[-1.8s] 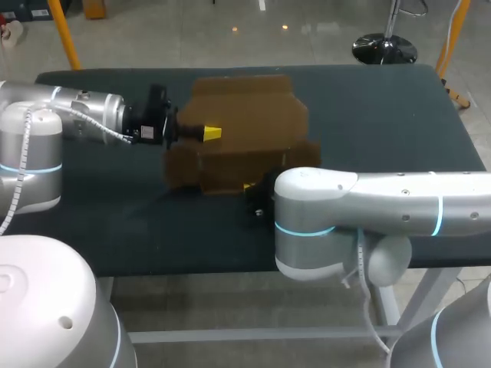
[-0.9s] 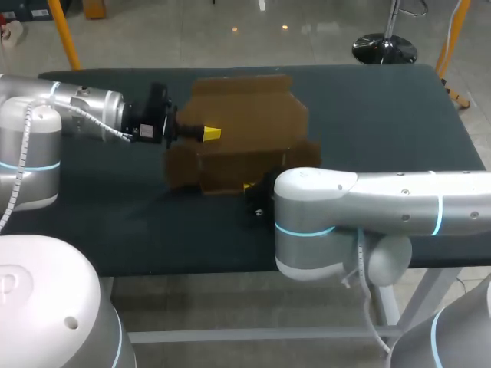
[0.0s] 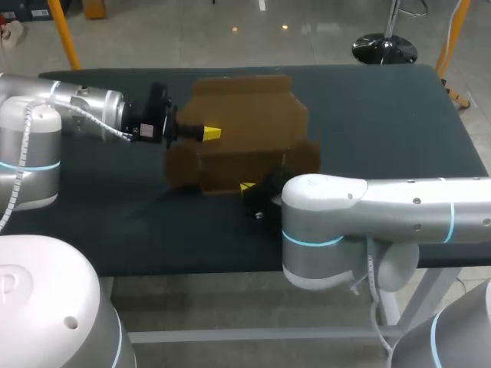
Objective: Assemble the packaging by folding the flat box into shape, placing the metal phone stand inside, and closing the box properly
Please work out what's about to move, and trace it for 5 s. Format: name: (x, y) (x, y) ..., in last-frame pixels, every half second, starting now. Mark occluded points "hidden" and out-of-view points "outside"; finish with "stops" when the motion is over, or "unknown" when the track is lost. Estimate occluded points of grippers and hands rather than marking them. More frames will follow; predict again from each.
robot's right gripper: (247, 188) (257, 198) (277, 206) (301, 212) (324, 208) (345, 192) (347, 179) (332, 170) (321, 164) (315, 164) (312, 168)

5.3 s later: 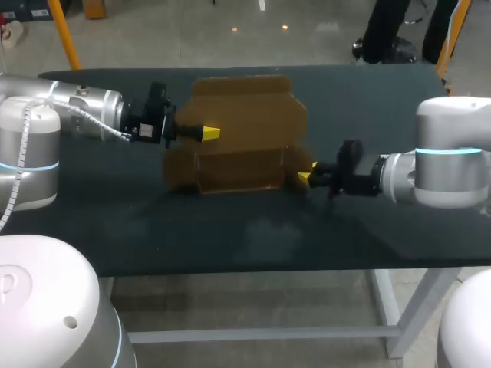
robot's right gripper: (307, 172) (299, 176) (293, 177) (286, 178) (292, 184) (306, 186) (306, 175) (299, 170) (292, 169) (289, 170) (287, 166)

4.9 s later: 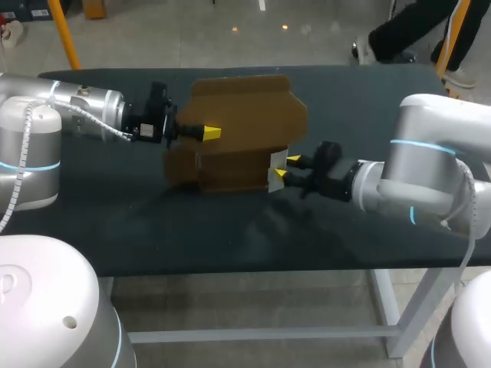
cardboard box: (237, 134) (237, 134) (236, 134) (235, 134) (235, 134) (234, 134) (234, 134) (233, 133) (245, 140) (255, 163) (264, 165)
robot's left gripper: (213, 131) (213, 131) (213, 131) (213, 131) (212, 131) (212, 131) (211, 131) (210, 124) (198, 125) (182, 134) (169, 133)
robot's right gripper: (287, 167) (285, 164) (283, 161) (281, 162) (280, 159) (278, 159) (278, 157) (277, 160) (290, 160) (293, 159) (294, 164)

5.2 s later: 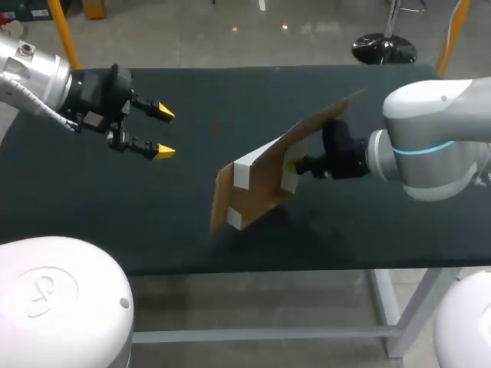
cardboard box: (267, 166) (277, 161) (272, 154) (267, 147) (262, 142) (257, 144) (254, 145) (245, 151) (240, 160) (240, 169) (242, 169)
robot's left gripper: (165, 133) (165, 135) (157, 140) (151, 150) (153, 146) stops
robot's right gripper: (294, 165) (296, 165) (304, 167) (312, 172) (310, 172) (309, 182) (306, 182) (302, 184) (296, 195) (298, 199) (299, 199)

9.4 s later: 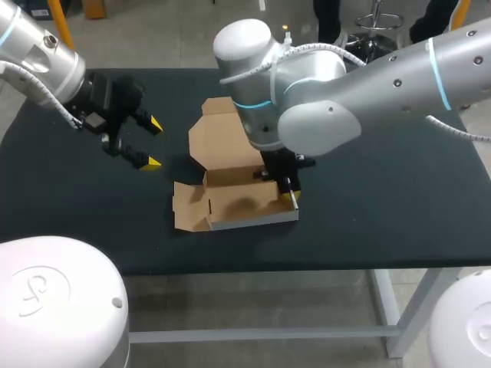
robot's left gripper: (153, 145) (153, 145) (153, 145) (153, 145) (154, 145) (155, 147) (156, 152) (146, 163) (157, 177) (167, 189) (175, 198)

